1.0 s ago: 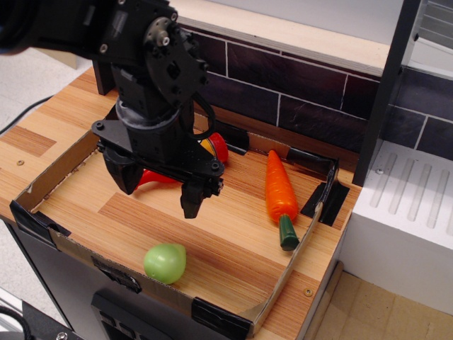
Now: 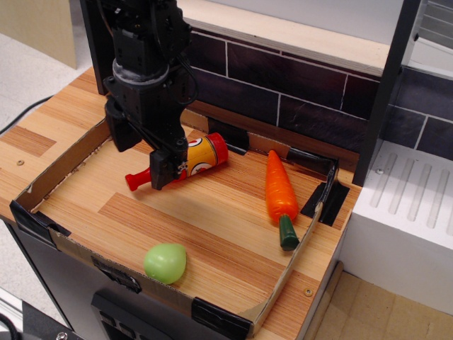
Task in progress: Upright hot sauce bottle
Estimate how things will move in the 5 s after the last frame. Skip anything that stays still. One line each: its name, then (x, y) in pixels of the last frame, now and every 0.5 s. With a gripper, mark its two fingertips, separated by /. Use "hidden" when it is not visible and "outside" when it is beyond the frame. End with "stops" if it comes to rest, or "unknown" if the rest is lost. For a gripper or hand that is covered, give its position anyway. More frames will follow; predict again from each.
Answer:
red hot sauce bottle: (185, 161) (185, 161) (185, 161) (185, 161) (184, 161) (166, 151) (133, 154) (107, 154) (100, 148) (101, 167) (103, 193)
black robot gripper: (122, 149)/(159, 188) (127, 151)/(151, 192) (126, 163)/(147, 203) (122, 172)/(141, 206) (131, 184)/(140, 200) (108, 172)/(117, 189) (68, 164)/(78, 183) (36, 153)/(48, 173) (37, 132)/(51, 154) (51, 138)/(65, 159) (62, 154)/(78, 176)

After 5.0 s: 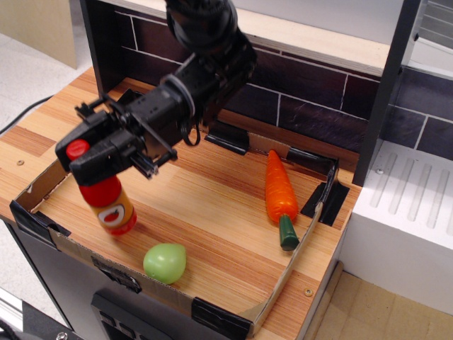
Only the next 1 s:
red hot sauce bottle: (103, 193) (108, 202) (113, 204)
black robot gripper: (62, 154)/(78, 176) (60, 153)/(84, 179) (57, 142)/(94, 174)

